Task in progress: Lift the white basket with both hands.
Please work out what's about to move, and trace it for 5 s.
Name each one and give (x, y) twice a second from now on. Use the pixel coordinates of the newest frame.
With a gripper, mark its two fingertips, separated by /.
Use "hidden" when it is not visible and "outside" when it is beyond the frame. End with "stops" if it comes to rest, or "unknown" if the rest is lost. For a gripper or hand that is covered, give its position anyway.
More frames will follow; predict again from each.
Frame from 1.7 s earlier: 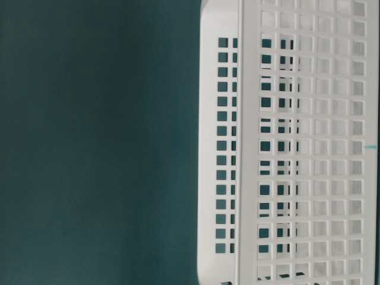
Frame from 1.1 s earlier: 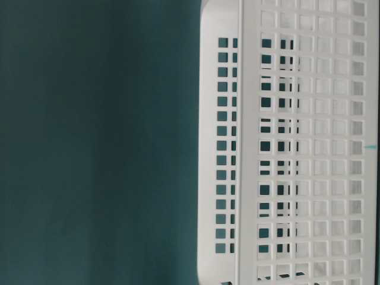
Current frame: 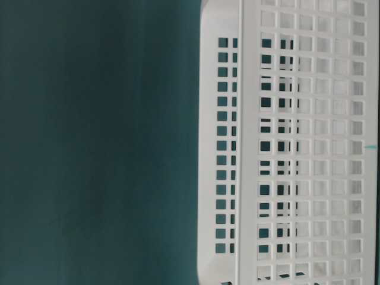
white plastic basket: (294, 145) (294, 145) (294, 145) (294, 145) (294, 145) (294, 146) (294, 147) (268, 146) (199, 143) (130, 140) (49, 126)
left gripper: outside outside outside (208, 279)/(208, 280) (252, 266)/(252, 272) (263, 270)/(261, 276) (265, 284)/(261, 284) (239, 283)/(235, 284) (169, 282)/(165, 284) (99, 280)/(95, 284) (28, 269)/(31, 282)
right gripper: outside (163, 0)/(163, 0) (184, 5)/(184, 3) (219, 14)/(219, 11) (253, 22)/(253, 17) (262, 16)/(261, 9) (265, 9)/(264, 0) (240, 8)/(239, 0) (172, 6)/(171, 0) (104, 4)/(103, 0) outside

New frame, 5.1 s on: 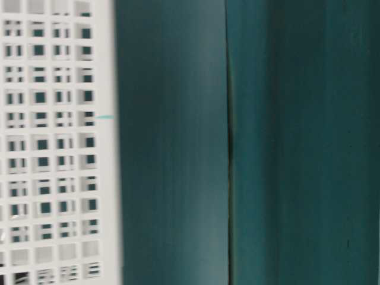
white plastic basket: (30, 123) (0, 122) (0, 123) (0, 125) (92, 132) (184, 138) (247, 143) (282, 147) (289, 146) (295, 145) (297, 146)
left gripper: (12, 267)/(18, 280) outside outside outside outside (189, 284)/(185, 284) (213, 284)/(210, 284) (251, 284)/(247, 284) (258, 284)/(254, 284) (266, 284)/(261, 284) (268, 276)/(265, 278)
right gripper: outside outside outside outside outside (195, 0)/(192, 0) (218, 1)/(215, 0) (252, 2)/(250, 0) (260, 3)/(258, 0) (268, 4)/(266, 0) (269, 9)/(267, 2)

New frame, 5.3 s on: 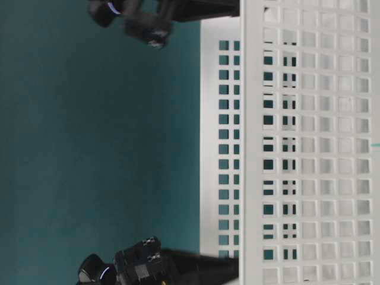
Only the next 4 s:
left gripper: (265, 260)/(265, 267) (264, 254)/(264, 258) outside outside outside outside outside outside outside
right gripper: (269, 11)/(268, 7) (264, 37)/(264, 33) (174, 35)/(177, 32) (85, 33)/(90, 31) (17, 33)/(24, 31) outside outside outside outside

